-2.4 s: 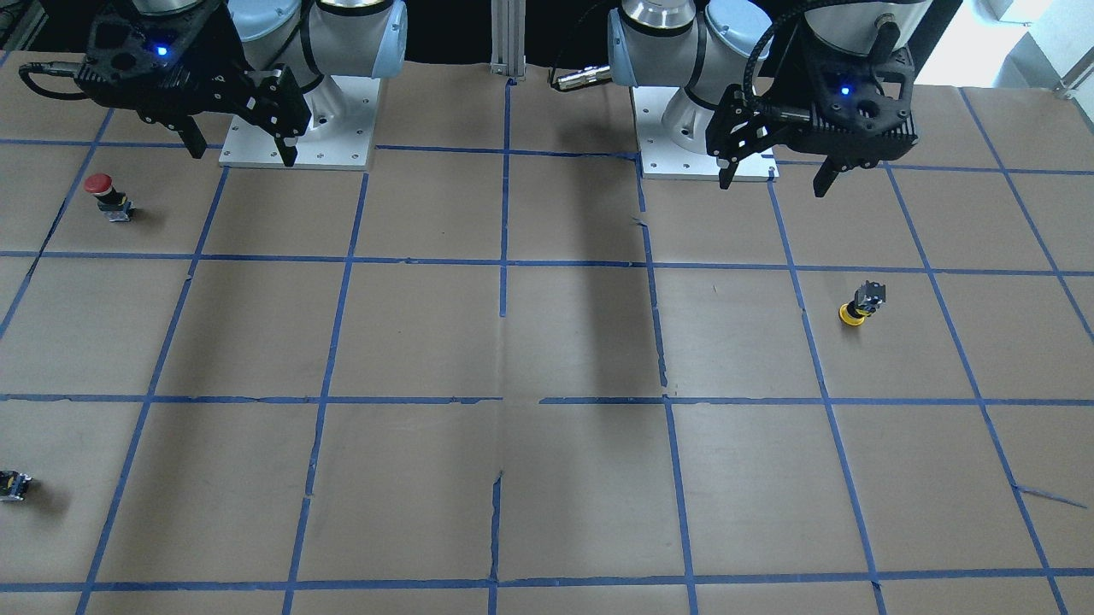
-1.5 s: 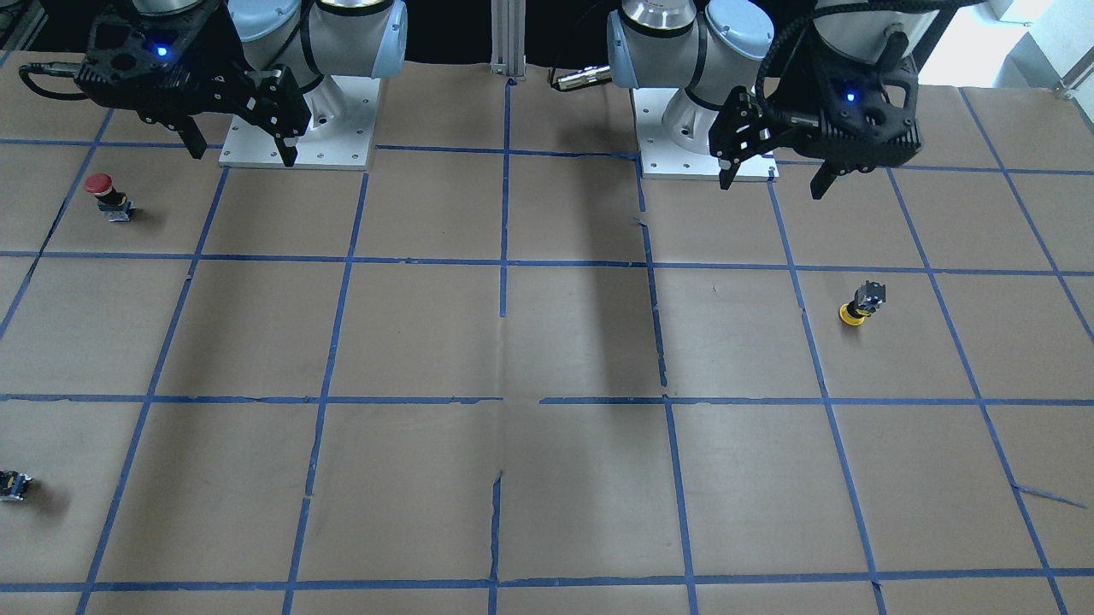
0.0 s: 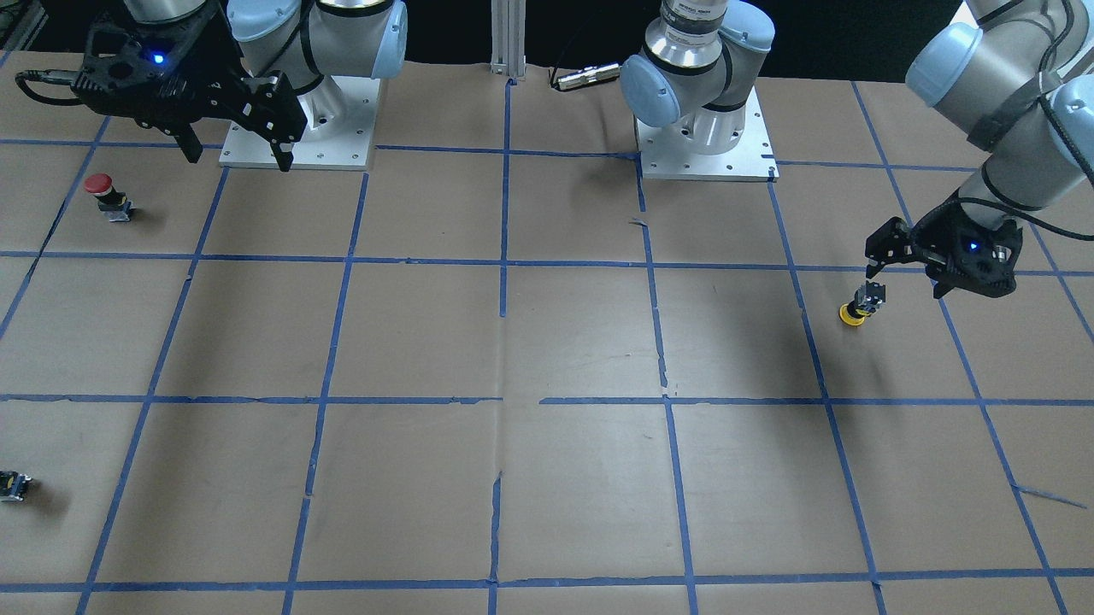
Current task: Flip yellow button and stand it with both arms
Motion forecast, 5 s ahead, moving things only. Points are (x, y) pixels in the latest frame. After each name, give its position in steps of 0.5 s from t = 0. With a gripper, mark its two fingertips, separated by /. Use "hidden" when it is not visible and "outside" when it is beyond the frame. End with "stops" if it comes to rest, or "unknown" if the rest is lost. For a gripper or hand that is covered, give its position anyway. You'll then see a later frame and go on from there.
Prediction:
yellow push button: (862, 304) (862, 304) (862, 304) (862, 304) (862, 306) (835, 301) (738, 273) (641, 244) (568, 202) (519, 147) (511, 136)
robot's left gripper: (927, 297)/(867, 280) (910, 300)/(856, 281) (904, 304)/(852, 287) (894, 303)/(854, 291) (881, 301)/(862, 295) (880, 307)/(858, 299) (800, 310)/(779, 299) (661, 258)/(643, 244) (578, 206)/(567, 188) (541, 156)/(533, 133) (533, 133)/(527, 106)
robot's right gripper: (284, 166)/(201, 158) (284, 166)/(201, 158) (271, 176)/(189, 164) (258, 192)/(179, 173) (275, 199)/(205, 177) (297, 201)/(234, 178) (335, 202)/(281, 183) (384, 213)/(356, 188) (404, 205)/(396, 167) (424, 195)/(417, 154) (445, 165)/(440, 130)

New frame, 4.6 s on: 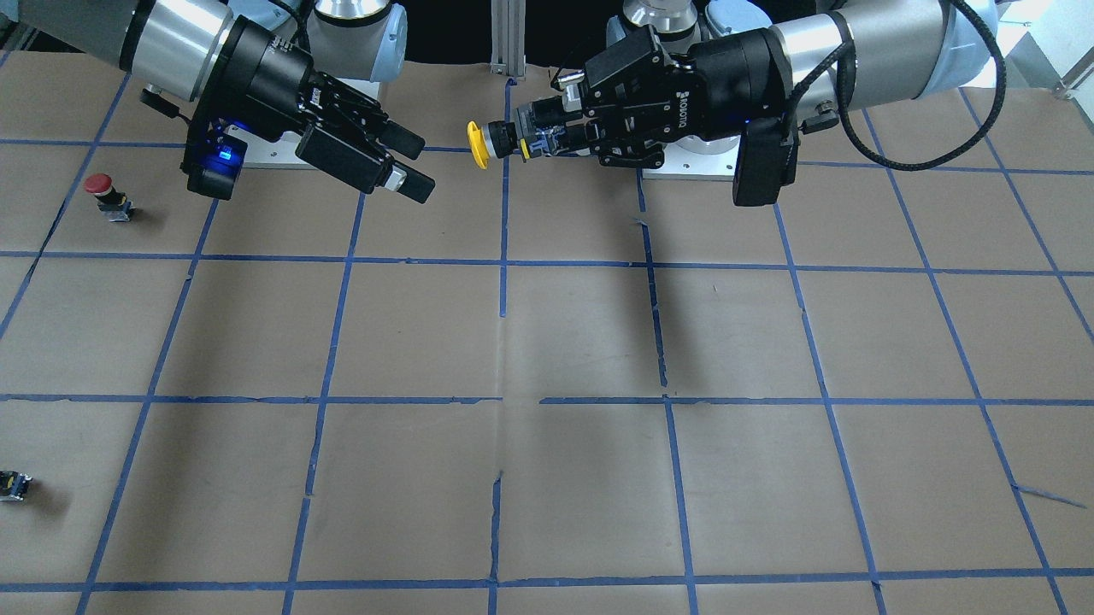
yellow push button: (511, 138) (511, 136) (510, 133) (509, 130) (509, 130) (509, 130) (509, 130) (508, 129) (487, 140) (398, 191) (309, 241)
robot's left gripper: (539, 149)/(531, 125) (533, 133)/(527, 106) (532, 134)/(526, 108) (532, 136)/(526, 110) (531, 139)/(525, 112) (531, 139)/(525, 113) (531, 141)/(525, 115) (532, 145)/(525, 117) (549, 165)/(534, 99) (576, 196)/(546, 141) (653, 229)/(600, 196)
robot's right gripper: (428, 191)/(420, 151) (447, 161)/(442, 126) (469, 133)/(465, 102) (482, 134)/(476, 104) (489, 135)/(485, 113) (489, 137)/(485, 117) (491, 131)/(488, 115) (488, 132)/(486, 116) (482, 137)/(480, 121) (393, 197)/(396, 182) (312, 248)/(296, 240)

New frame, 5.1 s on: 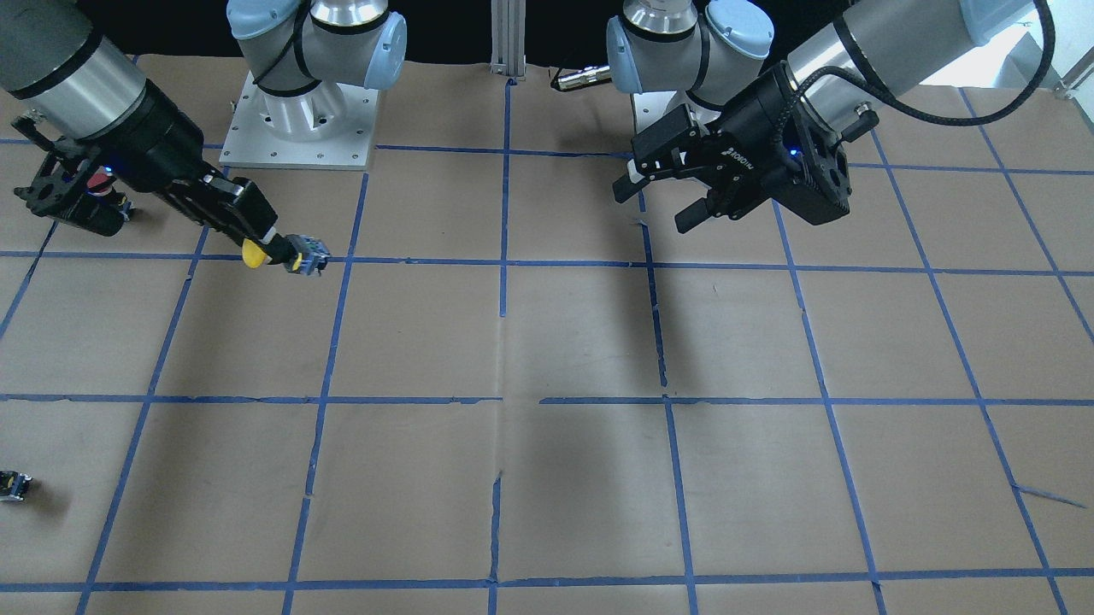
yellow push button: (285, 255) (211, 270) (138, 286) (64, 302) (53, 316) (54, 319) (58, 320) (63, 322) stops
robot's left gripper: (672, 228)/(616, 200) (752, 210)/(683, 199) (773, 216)/(689, 209) (805, 222)/(719, 208) (814, 220)/(730, 211) (813, 221)/(729, 213) (814, 224)/(730, 216) stops
robot's right gripper: (285, 251)/(263, 245) (178, 276)/(144, 275) (102, 298)/(65, 302) (70, 296)/(34, 302) (61, 308)/(27, 316) (58, 311)/(26, 319) (65, 314)/(34, 322) (66, 315)/(35, 323) (69, 314)/(33, 323) (73, 310)/(24, 322) (66, 297)/outside

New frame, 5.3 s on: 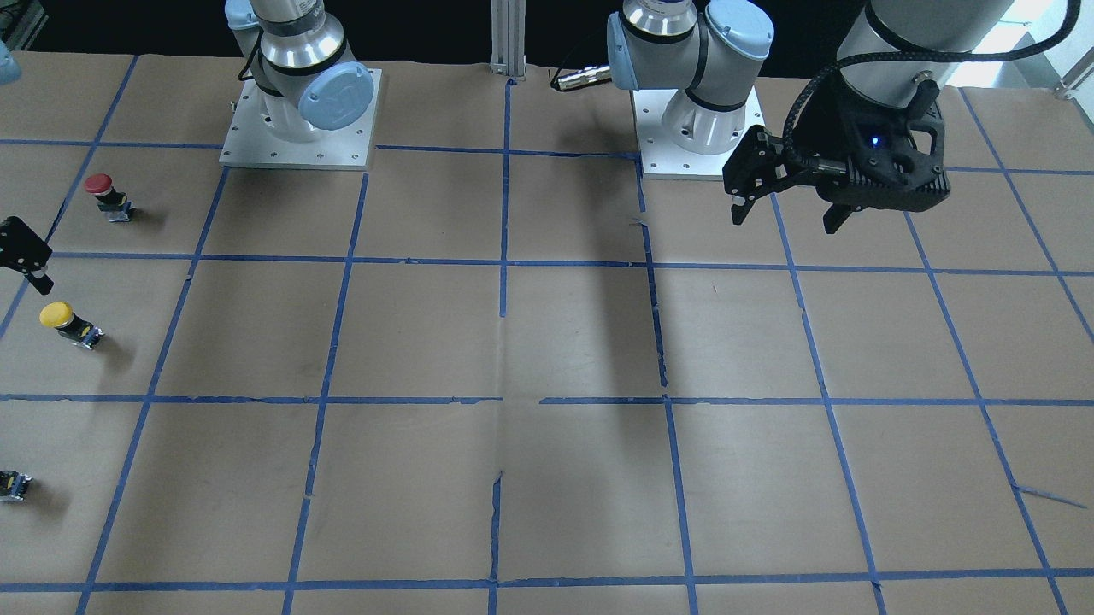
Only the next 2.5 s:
robot's right gripper: (49, 291)/outside (38, 262)/outside (98, 158)/(21, 142) (224, 156)/(145, 141) (285, 173)/(203, 159) (284, 173)/(201, 158)

